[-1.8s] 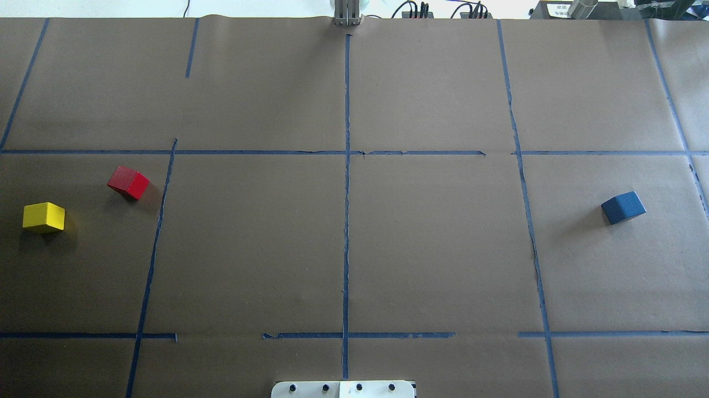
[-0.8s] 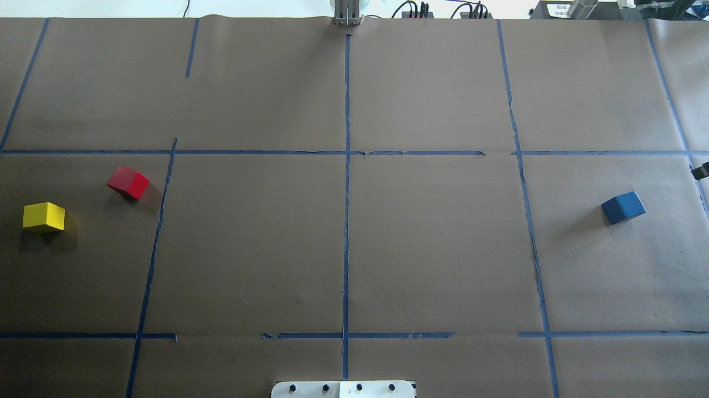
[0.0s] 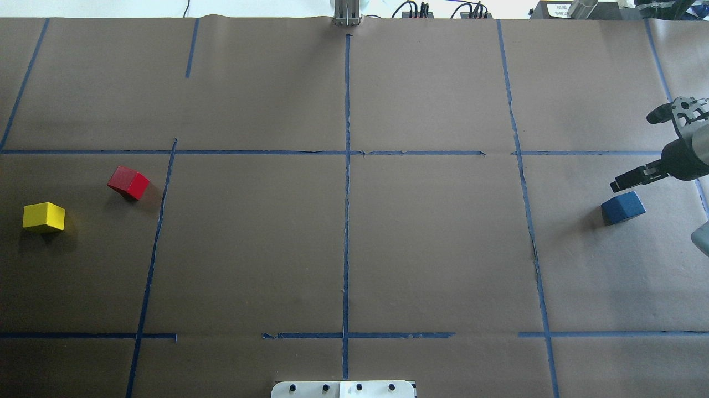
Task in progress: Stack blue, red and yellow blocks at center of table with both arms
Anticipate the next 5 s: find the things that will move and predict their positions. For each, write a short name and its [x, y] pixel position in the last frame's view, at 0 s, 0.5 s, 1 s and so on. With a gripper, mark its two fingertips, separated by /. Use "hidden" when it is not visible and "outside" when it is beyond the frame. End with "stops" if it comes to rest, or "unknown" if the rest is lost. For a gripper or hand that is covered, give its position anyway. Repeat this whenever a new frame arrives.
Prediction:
blue block: [623, 208] [623, 208] [623, 208] [599, 195] [543, 180] [410, 187] [342, 195] [336, 202] stops
robot's right gripper: [616, 186]/[650, 175] [610, 202]/[644, 191] [610, 209]/[632, 202] [591, 196]/[611, 190] [493, 176]/[515, 174] [372, 187]/[396, 188] [327, 193]/[351, 196] [323, 199]/[356, 202] [334, 167]/[375, 169] [442, 101]/[485, 101] [601, 93]/[642, 81]

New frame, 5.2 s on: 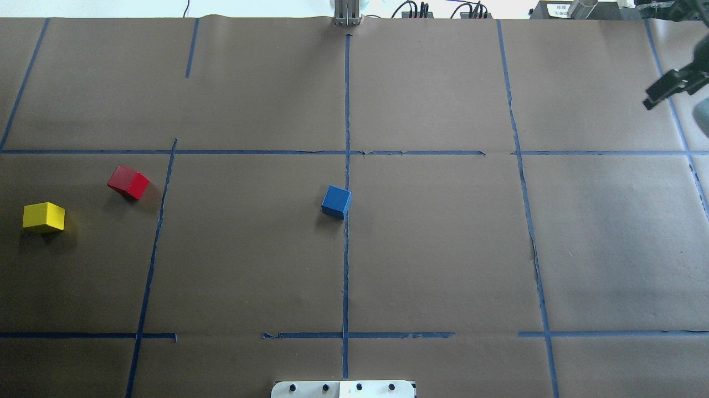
red block: [128, 182] [128, 182] [128, 182] [128, 182] [128, 182] [129, 183] [130, 184] [140, 181] [177, 163] [246, 163] [290, 175]
robot's left gripper: outside outside [39, 158]/[71, 174] [92, 182]/[126, 195] [104, 183]/[139, 195] [112, 183]/[147, 194] [120, 185]/[154, 196] [135, 184]/[155, 191] [173, 166]/[194, 170] [244, 166]/[267, 170] [303, 185]/[328, 191]
robot's right gripper: [662, 105]/[701, 90] outside outside outside outside outside stops

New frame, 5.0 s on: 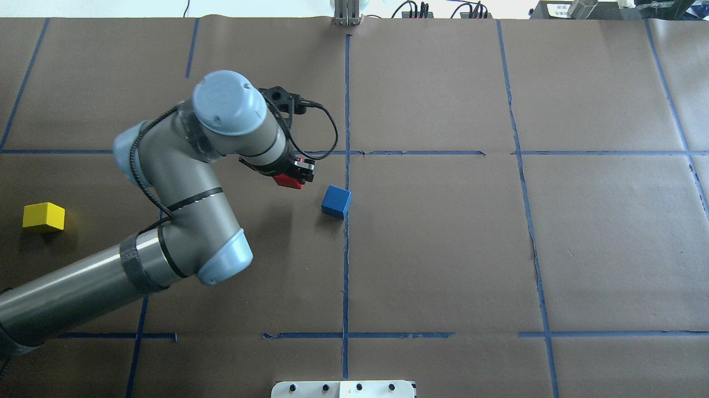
red block: [290, 175] [323, 188] [334, 194] stops
robot's left gripper: [303, 185]/[328, 191] [323, 194]/[346, 200] [322, 195]/[346, 202] [323, 198]/[347, 205] [325, 199]/[348, 207] [324, 197]/[352, 206] [308, 174]/[350, 186] [219, 150]/[260, 163] [63, 166]/[108, 174] outside/[40, 201] outside/[37, 206]

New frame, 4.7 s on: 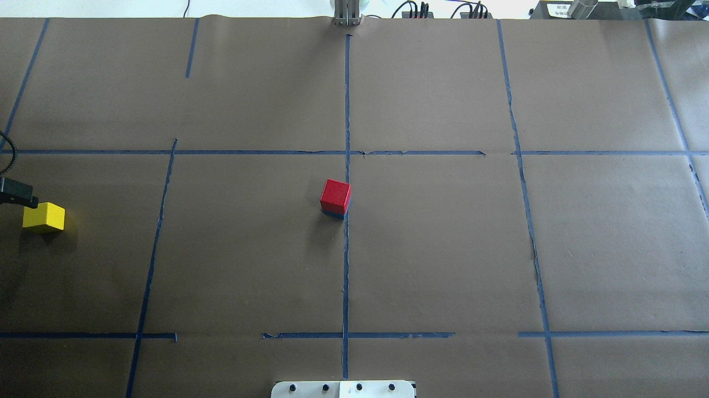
yellow block: [43, 218] [43, 218] [43, 218] [43, 218] [43, 218] [49, 217] [84, 196] [186, 174] [263, 172] [307, 177] [332, 175]
robot's left gripper: outside/[36, 204] outside/[38, 207] [10, 219]/[52, 213] [23, 221]/[64, 217] [29, 221]/[67, 219] [47, 224]/[71, 223] [88, 197]/[113, 196] [191, 167]/[217, 168] [269, 179]/[295, 184] [310, 180]/[336, 185] [323, 179]/[349, 185]

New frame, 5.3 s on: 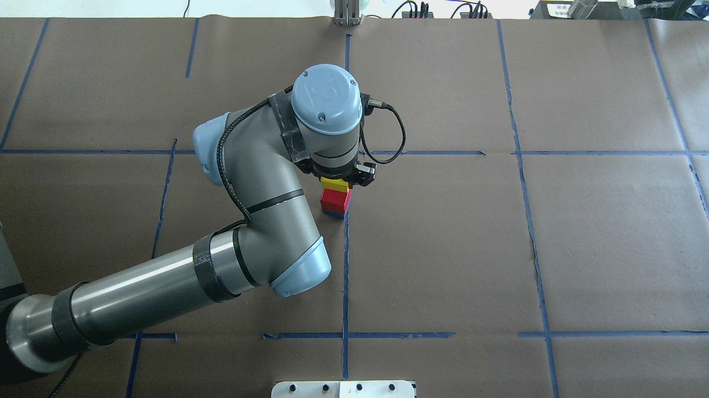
robot's left gripper: [324, 180]/[350, 186] [322, 186]/[347, 192] [323, 191]/[348, 196] [323, 191]/[349, 197] [323, 190]/[349, 196] [323, 190]/[349, 196] [323, 190]/[349, 196] [321, 188]/[349, 195] [303, 168]/[349, 179] [201, 137]/[246, 153] [27, 113]/[71, 127]

